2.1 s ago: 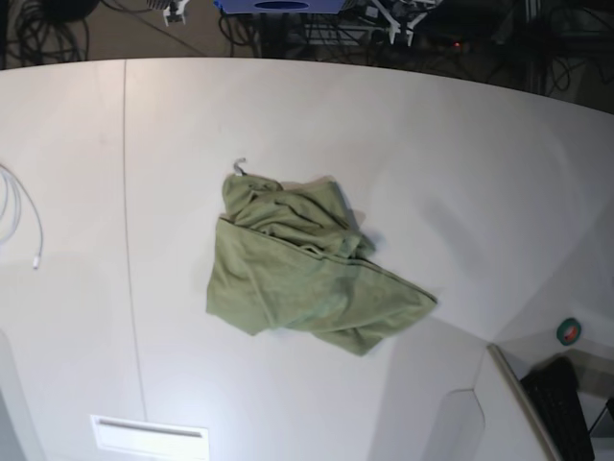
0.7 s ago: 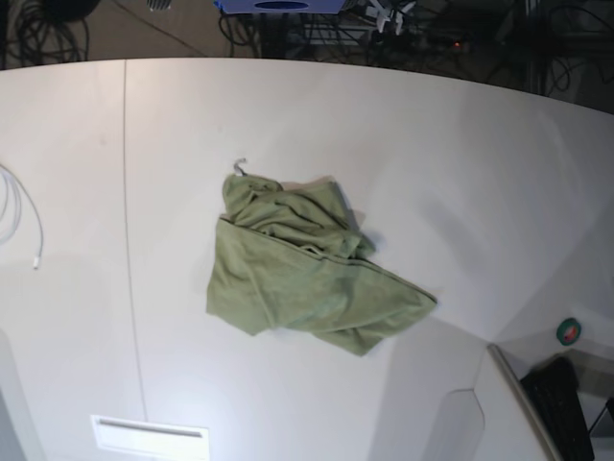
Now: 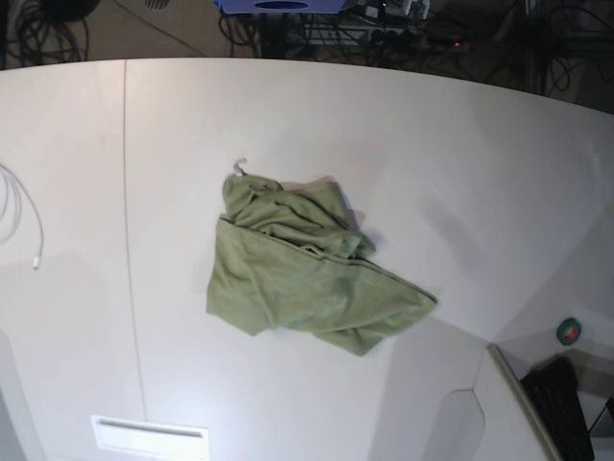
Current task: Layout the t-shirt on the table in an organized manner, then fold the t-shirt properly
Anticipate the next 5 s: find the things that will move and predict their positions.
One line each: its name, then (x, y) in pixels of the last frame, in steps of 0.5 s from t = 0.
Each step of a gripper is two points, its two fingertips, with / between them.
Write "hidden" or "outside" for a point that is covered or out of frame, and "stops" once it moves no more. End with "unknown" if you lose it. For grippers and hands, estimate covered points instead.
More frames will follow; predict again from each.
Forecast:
robot's left gripper: outside (422, 21)/(422, 21) (488, 128)/(488, 128) (543, 149)/(520, 153) (540, 146)/(510, 152) (541, 146)/(511, 152) (540, 145)/(510, 151) (539, 145)/(509, 152) (540, 146)/(510, 152) (515, 174)/(486, 184) (479, 205)/(459, 235)
robot's right gripper: outside (109, 5)/(108, 5) (190, 157)/(161, 159) (275, 228)/(230, 242) (279, 245)/(236, 264) (274, 245)/(247, 257) (267, 243)/(249, 251) (259, 245)/(259, 246) (284, 258)/(284, 258) (278, 214)/(240, 229) (211, 199)/(170, 208)

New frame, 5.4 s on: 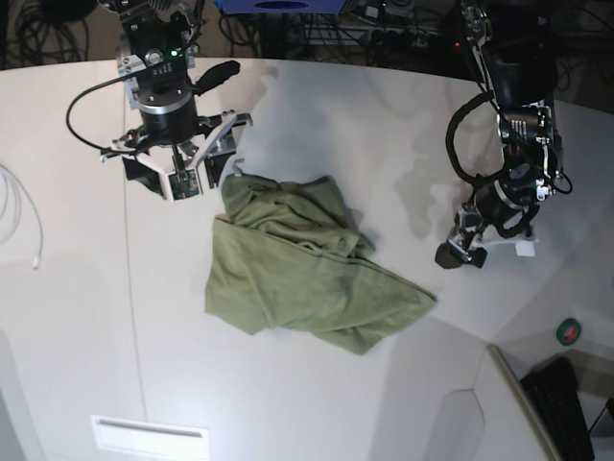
green t-shirt: (301, 269) (301, 269) (301, 269) (301, 269) (299, 268) (301, 279) (317, 312) (316, 312) (316, 312) (317, 308) (256, 339)
robot's left gripper: (460, 227)/(444, 261) (455, 253)/(437, 290) (436, 280)/(413, 316) (403, 284)/(392, 299) (390, 289)/(389, 290) (368, 393)/(367, 393) outside outside outside outside (281, 430)/(280, 430)
robot's right gripper: (209, 192)/(168, 200) (209, 189)/(167, 197) (209, 180)/(167, 188) (208, 181)/(166, 189) (199, 183)/(157, 192) (223, 170)/(184, 181) (230, 208)/(220, 211) (304, 281)/(245, 294) (323, 290)/(272, 308) (257, 313)/(241, 317) (137, 314)/(135, 315)

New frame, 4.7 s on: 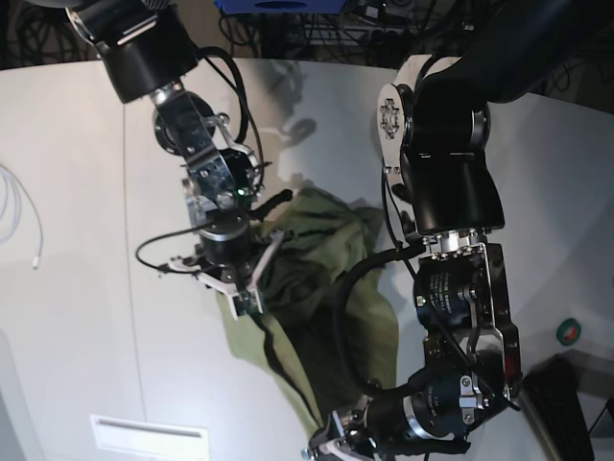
green t-shirt: (318, 306) (215, 360) (127, 413) (174, 374) (257, 292) (283, 272) (295, 259) (298, 255) (305, 262) (321, 278) (330, 283)
robot's left gripper: (318, 453)/(316, 454) outside outside (340, 398)/(338, 398) (430, 218)/(429, 218) (451, 231)/(450, 231) (502, 268)/(449, 272) (416, 224)/(381, 229) (381, 206)/(381, 206) (426, 256)/(426, 256) (494, 191)/(494, 191)
robot's right gripper: (234, 302)/(232, 303) (52, 397)/(51, 397) outside (159, 266)/(158, 267) (232, 175)/(231, 176) (315, 128)/(314, 129) (350, 105)/(325, 129) (331, 70)/(309, 94) (326, 65)/(305, 89) (315, 66)/(293, 90) (198, 206)/(165, 215)

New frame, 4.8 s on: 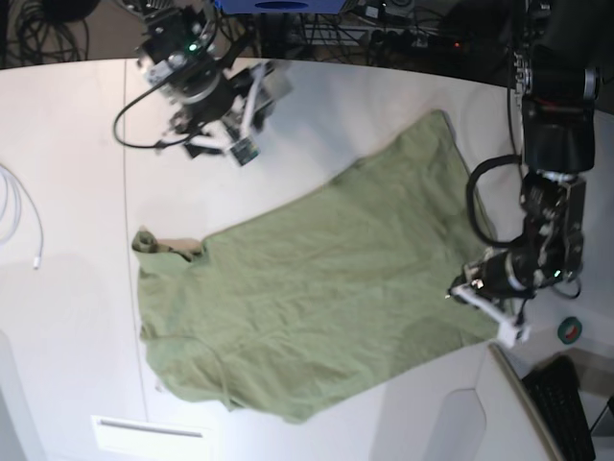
green t-shirt: (330, 283) (331, 283) (332, 283) (336, 279) (340, 275) (344, 270) (306, 242) (289, 262) (273, 286) (302, 331) (273, 324)
robot's left gripper: (455, 293)/(454, 293) (490, 138)/(489, 138) (473, 92)/(446, 115) (441, 152)/(417, 176) (435, 142)/(434, 143) (444, 143)/(444, 143) (453, 143)/(453, 143) (481, 166)/(480, 166) (500, 334)/(499, 334) (487, 392)/(487, 393) (479, 401)/(441, 436)
robot's right gripper: (260, 136)/(230, 155) (139, 267)/(107, 270) (100, 242)/(76, 236) (116, 272)/(92, 268) (142, 295)/(115, 282) (162, 273)/(144, 265) (119, 214)/(118, 214) (80, 199)/(79, 200) (62, 342)/(60, 342) (134, 433)/(133, 433) (103, 418)/(74, 404)

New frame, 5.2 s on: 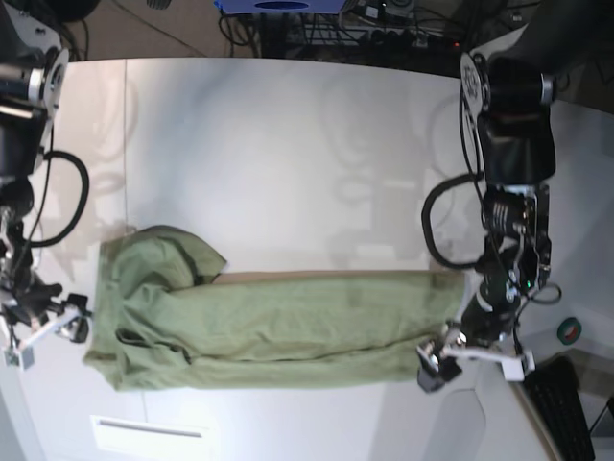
green t-shirt: (262, 322) (262, 322) (262, 322) (262, 322) (263, 321) (270, 316) (251, 279) (257, 279) stops
robot's left gripper: (471, 365)/(430, 395) (500, 210)/(466, 242) (484, 222)/(452, 254) (467, 271)/(438, 306) (439, 280)/(436, 283) (455, 285)/(454, 286) (472, 316)/(471, 317) (413, 327)/(411, 328) (496, 295)/(461, 323) (506, 311)/(477, 300) (473, 320)/(444, 304)
robot's right gripper: (81, 350)/(50, 340) (91, 244)/(66, 228) (122, 249)/(98, 231) (127, 236)/(105, 217) (132, 261)/(114, 239) (125, 247)/(124, 247) (96, 285)/(95, 284) (112, 288)/(111, 287) (90, 304)/(56, 290) (104, 274)/(71, 258) (103, 277)/(70, 261)

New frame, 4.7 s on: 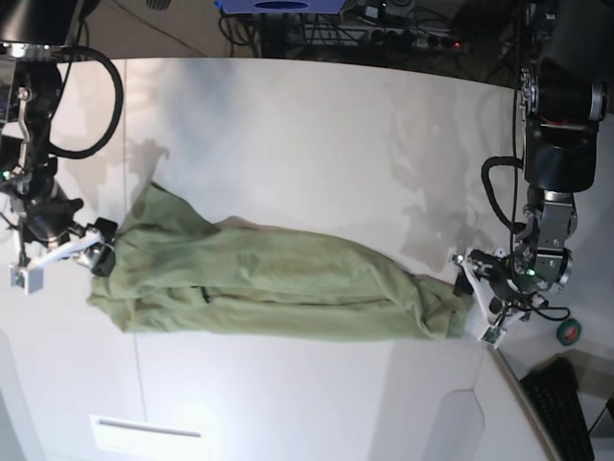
robot's left gripper: (490, 307)/(460, 293) (468, 318)/(440, 301) (469, 314)/(441, 298) (468, 323)/(440, 307) (458, 300)/(440, 291) (496, 310)/(478, 298) (500, 317)/(475, 299) (488, 322)/(463, 303) (455, 316)/(430, 297) (455, 320)/(429, 302) (454, 316)/(438, 306)

